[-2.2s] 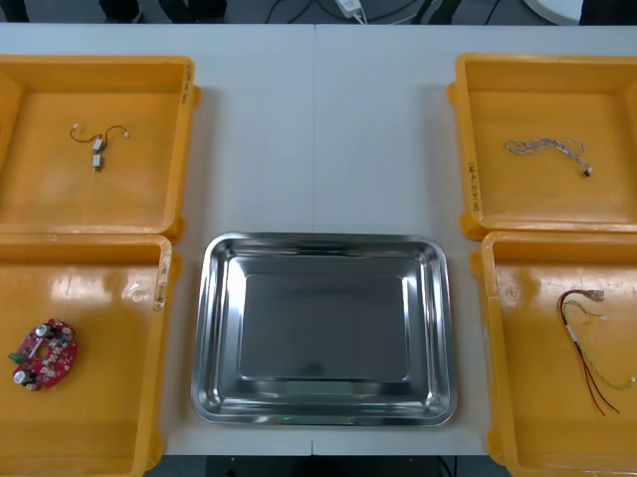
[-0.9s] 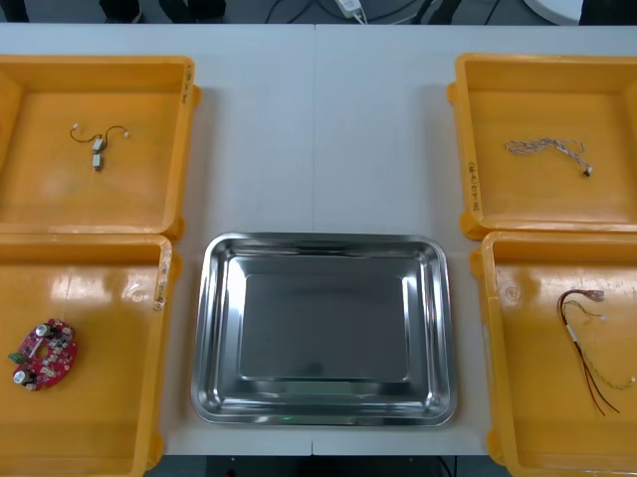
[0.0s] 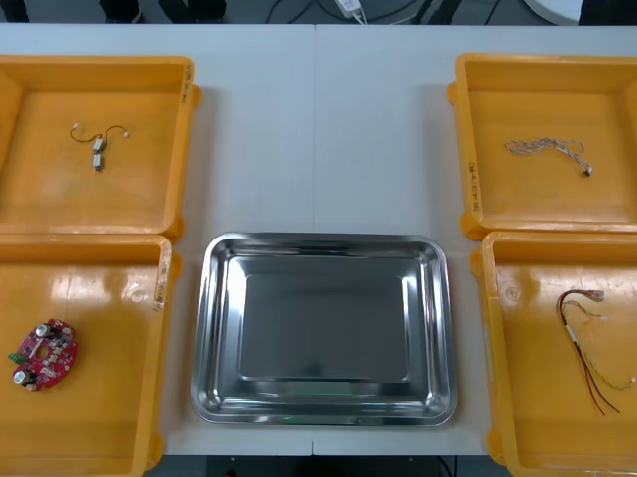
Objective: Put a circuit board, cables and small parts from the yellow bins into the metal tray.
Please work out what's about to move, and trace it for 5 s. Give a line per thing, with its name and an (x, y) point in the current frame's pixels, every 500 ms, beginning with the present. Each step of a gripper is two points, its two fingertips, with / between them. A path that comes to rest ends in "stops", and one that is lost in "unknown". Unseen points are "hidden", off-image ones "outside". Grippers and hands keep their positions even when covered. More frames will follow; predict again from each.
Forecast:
right gripper: outside outside outside outside outside outside (625, 274)/(635, 279) (588, 286)/(625, 295) (562, 310)/(598, 318) (554, 322)/(591, 329) (550, 331)/(587, 335)

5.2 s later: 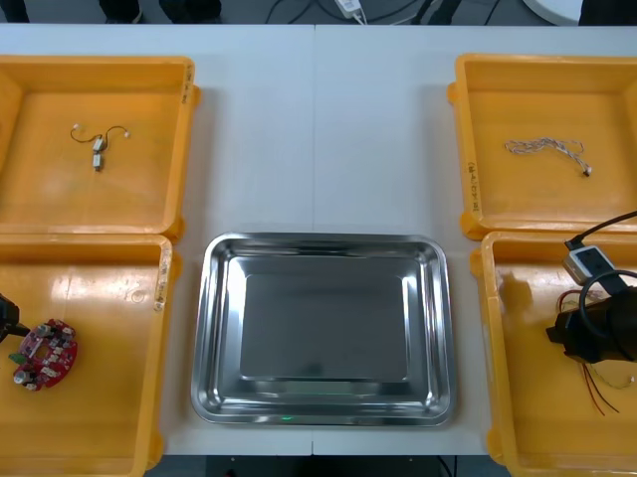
round red circuit board: (45, 355) (45, 355) (47, 356) (48, 356) (43, 355) (35, 350) (29, 333) (75, 274) (133, 269) (187, 271) (214, 292)
red, black and yellow wire harness: (589, 346) (589, 346) (588, 346) (607, 340) (625, 298) (625, 248) (583, 244) (522, 282) (467, 308) (411, 333) (412, 349)
left gripper: (29, 332)/(0, 367) (35, 334)/(6, 371) (34, 345)/(15, 368) (31, 351)/(21, 364) (26, 350)/(18, 361) (18, 344)/(11, 354) (12, 322)/(5, 333) (60, 255)/(53, 265) (121, 243)/(113, 253) (179, 241)/(170, 250) (210, 264)/(200, 273)
right gripper: (548, 335)/(586, 338) (553, 333)/(585, 335) (562, 332)/(578, 334) (594, 323)/(600, 324) (619, 284)/(625, 286) (619, 237)/(625, 240) (568, 216)/(574, 220) (497, 258)/(502, 262) (443, 293)/(448, 297) (390, 328)/(395, 331) (389, 351)/(394, 354)

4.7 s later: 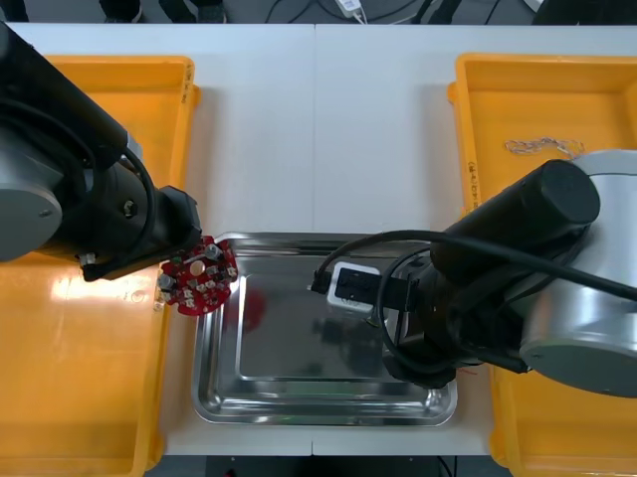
round red circuit board: (198, 275) (224, 303) (230, 350) (237, 365) (244, 374) (247, 374) stops
red, black and yellow wire harness: (414, 336) (410, 358) (400, 372) (396, 374) (393, 376) stops
left gripper: (193, 246)/(183, 255) (221, 275)/(211, 284) (227, 324)/(217, 333) (236, 339)/(224, 348) (243, 348)/(231, 356) (246, 348)/(234, 356) (255, 343)/(227, 361) (262, 337)/(224, 361) (266, 327)/(226, 355) (258, 305)/(217, 335) (205, 237)/(161, 261)
right gripper: (391, 334)/(396, 337) (388, 363)/(393, 366) (378, 381)/(383, 383) (375, 383)/(379, 385) (372, 385)/(377, 387) (372, 385)/(377, 387) (367, 391)/(384, 377) (372, 386)/(396, 361) (391, 361)/(416, 337) (415, 324)/(443, 304) (459, 238)/(497, 235)

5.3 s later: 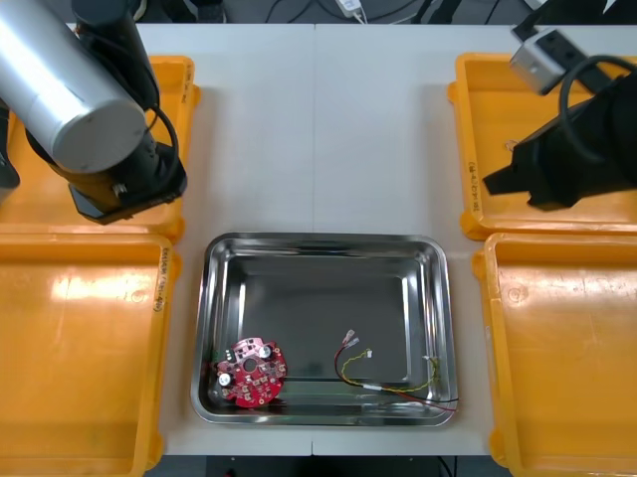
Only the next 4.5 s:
left gripper: (173, 197)/(127, 217) (112, 154)/(75, 175) (108, 150)/(71, 169) (106, 148)/(69, 164) (110, 152)/(74, 163) (115, 157)/(80, 162) (118, 160)/(84, 165) (108, 163)/(92, 167) (105, 162)/(93, 165) (104, 159)/(93, 162)
right gripper: (486, 186)/(530, 194) (560, 109)/(600, 113) (597, 116)/(620, 123) (620, 124)/(632, 133) (588, 134)/(610, 141) (555, 144)/(589, 150) (555, 141)/(586, 148) (557, 153)/(586, 161) (556, 158)/(584, 168) (554, 159)/(581, 171)

